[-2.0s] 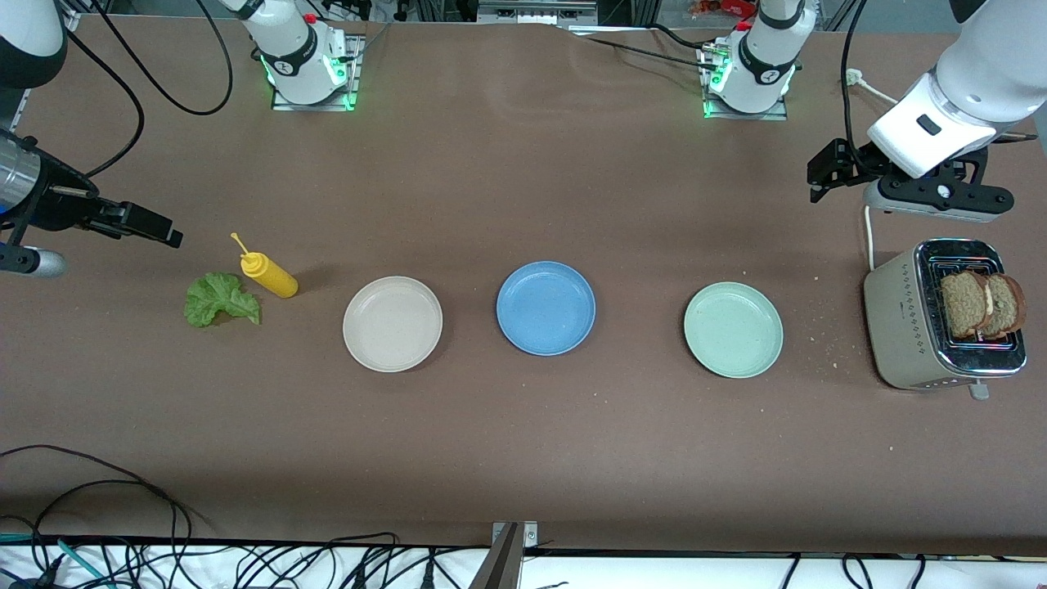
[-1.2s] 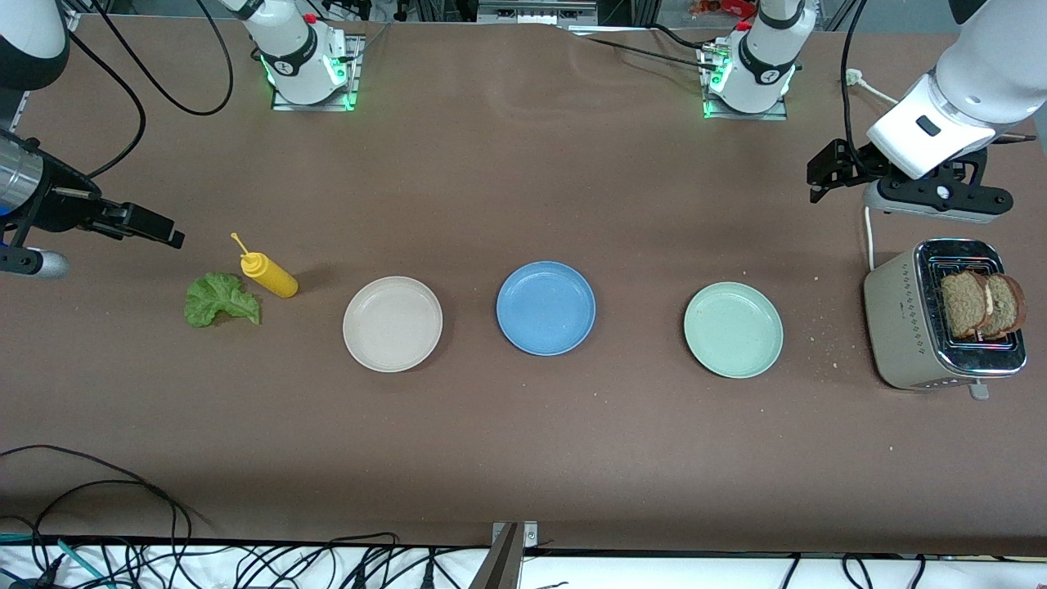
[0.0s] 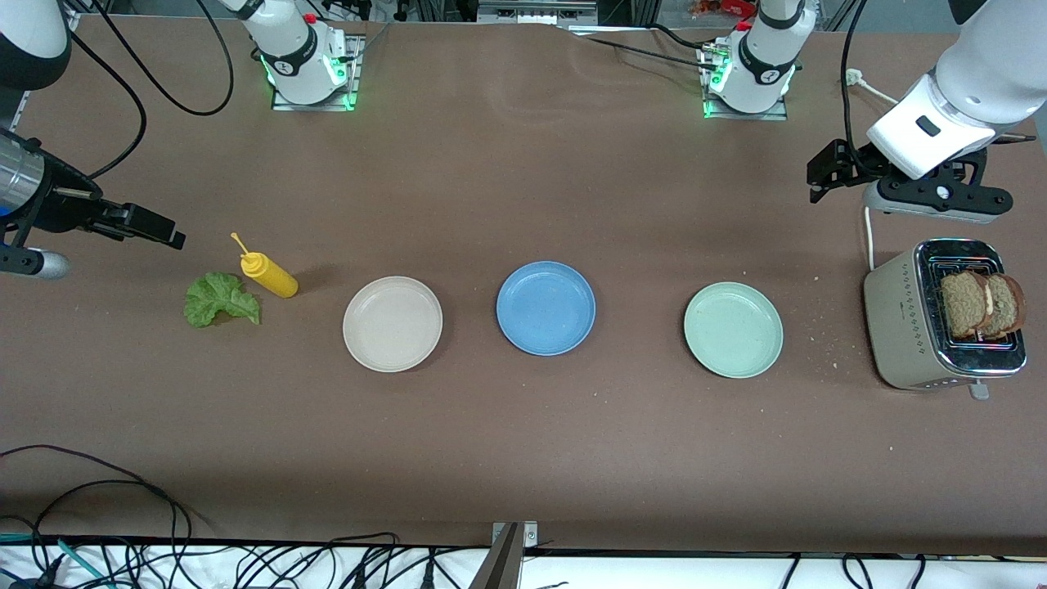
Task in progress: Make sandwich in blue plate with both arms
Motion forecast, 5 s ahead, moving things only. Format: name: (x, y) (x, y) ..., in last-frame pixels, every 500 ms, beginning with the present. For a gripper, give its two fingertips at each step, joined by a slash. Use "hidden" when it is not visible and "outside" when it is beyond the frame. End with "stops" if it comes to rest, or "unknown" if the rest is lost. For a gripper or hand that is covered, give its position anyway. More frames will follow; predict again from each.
robot's right gripper: (125, 235)/(179, 243) (125, 236)/(179, 244) (126, 237)/(180, 245) (126, 237)/(180, 245) (126, 237)/(180, 245) (125, 237)/(179, 245) (125, 237)/(179, 245) (117, 237)/(172, 245) (105, 237)/(166, 246) (132, 239)/(195, 244) (138, 247)/(200, 250)

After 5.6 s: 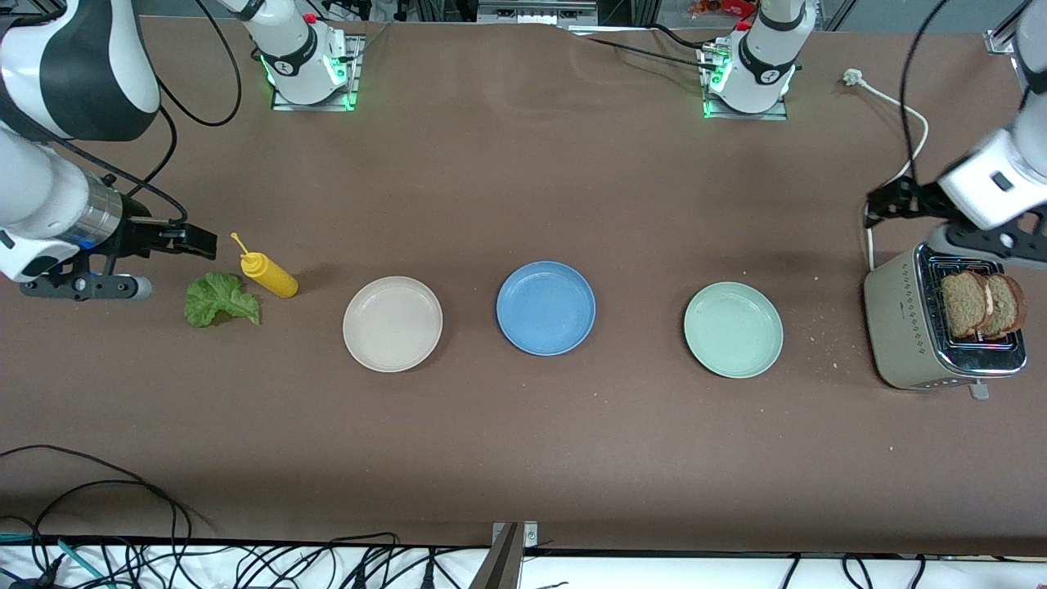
brown bread slice: (965, 304) (965, 304) (965, 304) (963, 301) (962, 298) (905, 287) (841, 274) (690, 264) (574, 287) (548, 301) (549, 305)
robot's left gripper: (871, 223)/(935, 235) (944, 281)/(999, 287) (967, 302)/(1022, 306) (953, 305)/(994, 308) (968, 297)/(976, 298) (986, 279)/(992, 280) (903, 260)/(908, 262) (700, 251)/(704, 253) (579, 285)/(582, 287) (556, 295)/(559, 297) (581, 310)/(600, 322)

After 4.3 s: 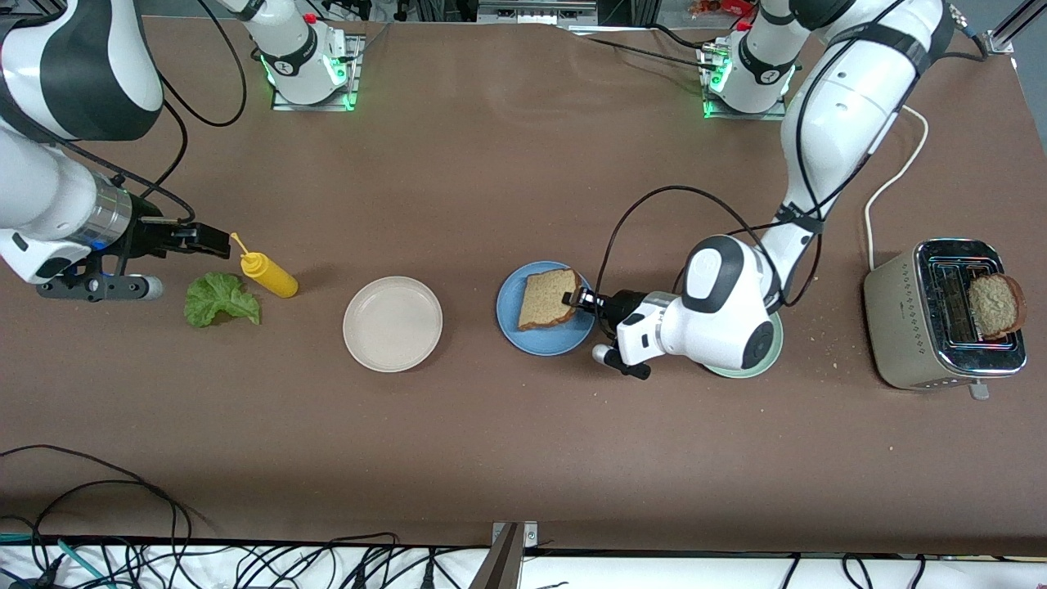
green lettuce leaf: (221, 299) (221, 299) (221, 299) (221, 299) (221, 299) (221, 299) (221, 299) (215, 300) (193, 302) (172, 304) (164, 305)
robot's left gripper: (564, 296)/(567, 298) (564, 301)/(574, 307) (591, 314)/(620, 333) (653, 312)/(693, 335) (753, 269)/(813, 291) (828, 212)/(896, 225) (809, 184)/(875, 199) stops
robot's right gripper: (165, 252)/(224, 253) (165, 252)/(224, 253) (160, 253)/(219, 254) (128, 272)/(186, 270) (134, 303)/(187, 295) (177, 307)/(223, 296) (177, 311)/(219, 296) (191, 308)/(224, 296) (207, 303)/(212, 301) (186, 311)/(189, 310) (152, 306)/(155, 305)

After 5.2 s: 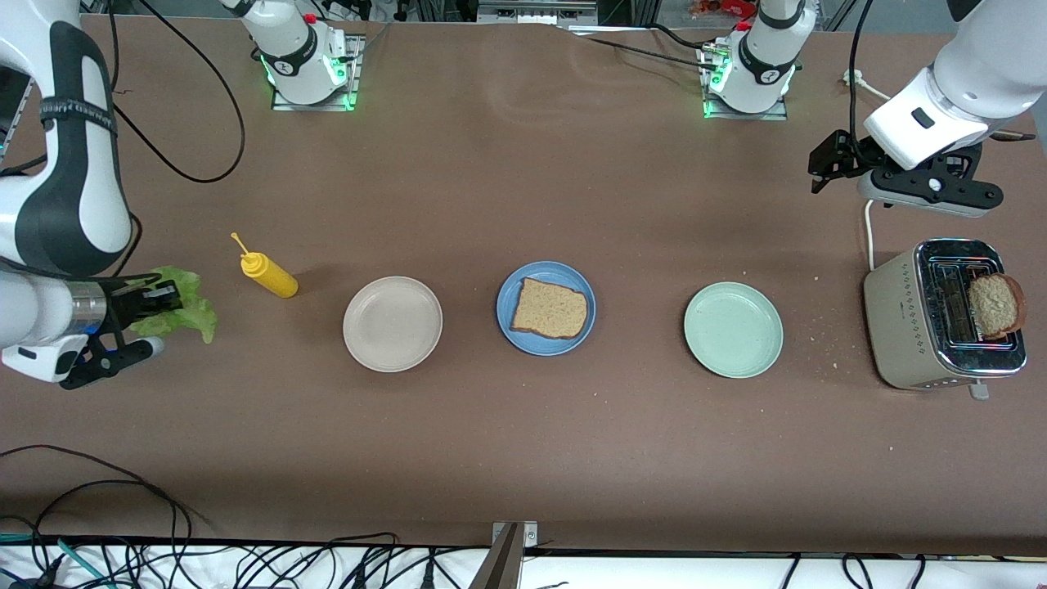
green lettuce leaf: (175, 304) (302, 288) (458, 299) (529, 304) (554, 304) stops
robot's right gripper: (174, 305)/(177, 304) (296, 292)/(299, 291) (458, 296)/(461, 296) (540, 307)/(543, 307) (554, 301)/(556, 301) (549, 302)/(564, 304) (522, 307)/(556, 313) (423, 282)/(469, 288) (275, 259)/(331, 257) (133, 246)/(189, 227) (126, 266)/(158, 228)

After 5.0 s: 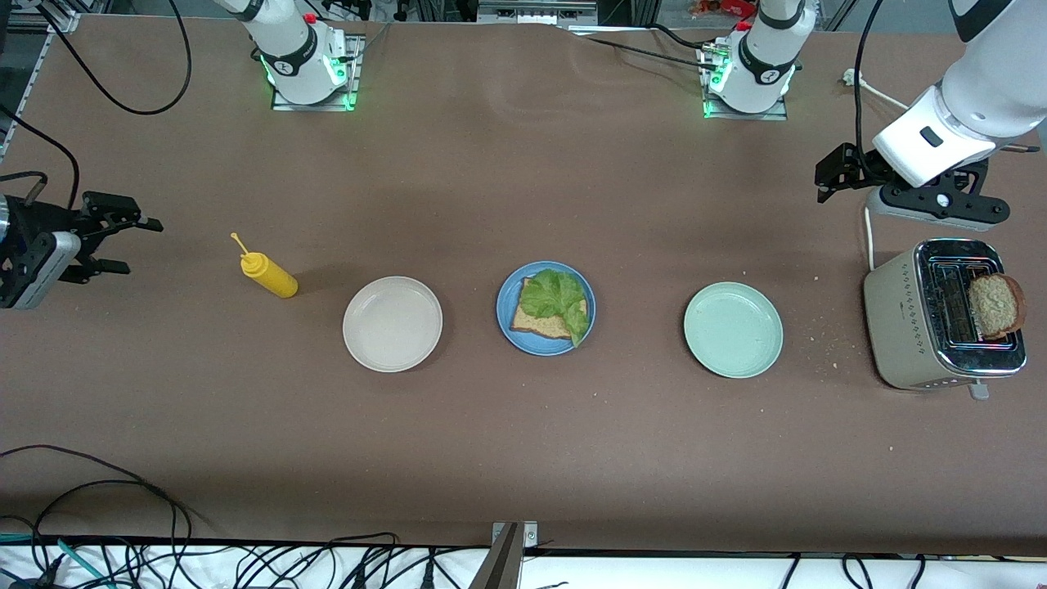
yellow mustard bottle: (268, 273) (268, 273) (268, 273) (268, 273) (269, 274) (271, 274) (272, 276) (270, 299) (269, 322) (326, 339) (408, 324)
robot's right gripper: (129, 267)/(160, 228) (176, 280)/(187, 232) (188, 280)/(192, 232) (214, 298)/(220, 253) (237, 306)/(241, 262) (262, 306)/(263, 262) (274, 304)/(275, 264) (281, 296)/(280, 285) (260, 325)/(260, 321) (319, 345)/(320, 341) (410, 327)/(412, 324)

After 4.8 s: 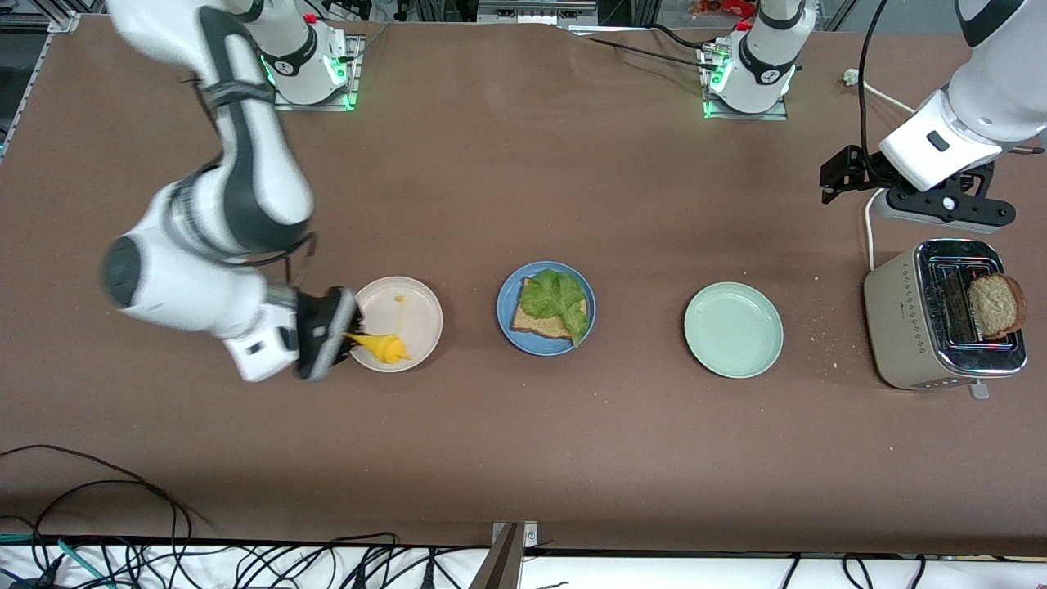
yellow mustard bottle: (375, 344) (442, 304) (490, 281) (491, 281) (463, 285) (398, 284) (285, 273) (233, 267) (240, 271) (256, 279) (260, 284)
robot's left gripper: (826, 197)/(891, 208) (825, 197)/(890, 208) (823, 196)/(888, 208) (823, 196)/(887, 208) (826, 199)/(890, 210) (839, 216)/(902, 224) (918, 271)/(974, 273) (982, 296)/(1035, 302) (982, 294)/(1023, 297) (997, 300)/(1006, 300) (1027, 297)/(1032, 298)
robot's right gripper: (368, 343)/(370, 339) (439, 310)/(441, 307) (488, 286)/(489, 284) (489, 289)/(489, 288) (472, 295)/(472, 294) (381, 285)/(381, 283) (264, 281)/(265, 279) (228, 269)/(228, 268) (249, 275)/(249, 274) (265, 282)/(265, 281) (267, 286)/(267, 285)

